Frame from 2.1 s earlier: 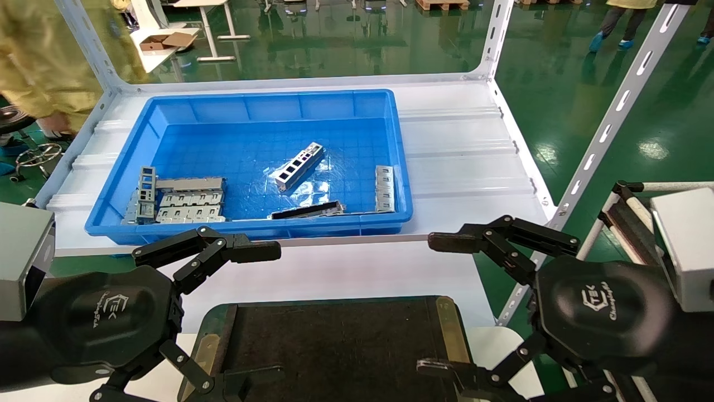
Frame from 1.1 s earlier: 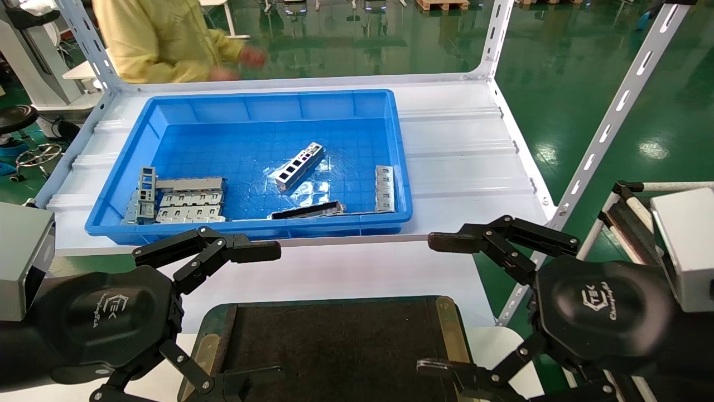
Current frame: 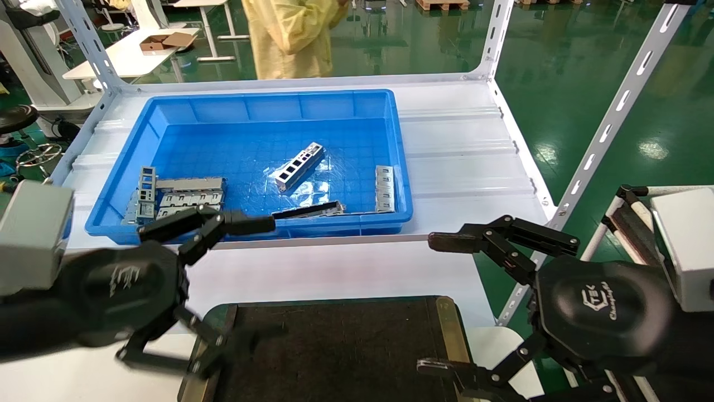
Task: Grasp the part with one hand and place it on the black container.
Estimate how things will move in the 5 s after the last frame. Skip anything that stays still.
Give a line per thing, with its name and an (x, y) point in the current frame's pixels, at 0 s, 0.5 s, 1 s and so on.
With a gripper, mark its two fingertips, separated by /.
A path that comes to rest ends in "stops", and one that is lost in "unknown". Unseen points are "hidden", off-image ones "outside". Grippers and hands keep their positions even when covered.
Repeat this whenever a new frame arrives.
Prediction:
perforated silver metal part: (298, 166) (298, 166) (298, 166) (298, 166) (298, 166) (298, 166) (298, 166) (294, 151) (290, 134) (343, 102) (368, 171)
robot's left gripper: (280, 306)/(269, 226) (303, 217)/(279, 167) (311, 158)/(282, 127) (313, 144)/(282, 120) (314, 159)/(283, 137) (308, 170)/(279, 150) (302, 172)/(282, 157) (295, 169)/(286, 163) (294, 139)/(287, 135) (332, 116)/(326, 109) (349, 183)/(344, 175)
robot's right gripper: (465, 356)/(466, 258) (465, 356)/(466, 258) (465, 356)/(466, 258) (465, 356)/(466, 258) (465, 356)/(466, 258) (461, 350)/(463, 261) (451, 332)/(453, 273) (446, 310)/(447, 290) (445, 302)/(446, 297) stops

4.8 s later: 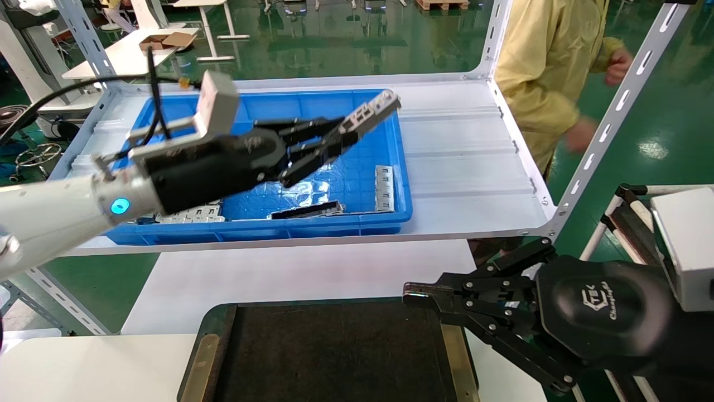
perforated silver metal part: (361, 121) (378, 246) (384, 344) (346, 361) (336, 336) (334, 323) (334, 326) (336, 334) (338, 339) (341, 341) (344, 343)
robot's left gripper: (344, 143)/(338, 135) (354, 257)/(351, 248) (359, 348)/(355, 338) (342, 371)/(335, 365) (335, 346)/(328, 344) (336, 327)/(329, 328) (334, 330)/(328, 331) (337, 340)/(330, 341) (339, 344)/(332, 345) (341, 343)/(331, 345) (342, 333)/(321, 334)
robot's right gripper: (445, 302)/(446, 297) (445, 302)/(446, 297) (445, 302)/(446, 297) (445, 302)/(446, 297) (445, 302)/(446, 297) (445, 302)/(446, 297) (445, 302)/(446, 297) (445, 302)/(446, 297) (445, 302)/(446, 297) (445, 307)/(446, 293) (449, 324)/(450, 279)

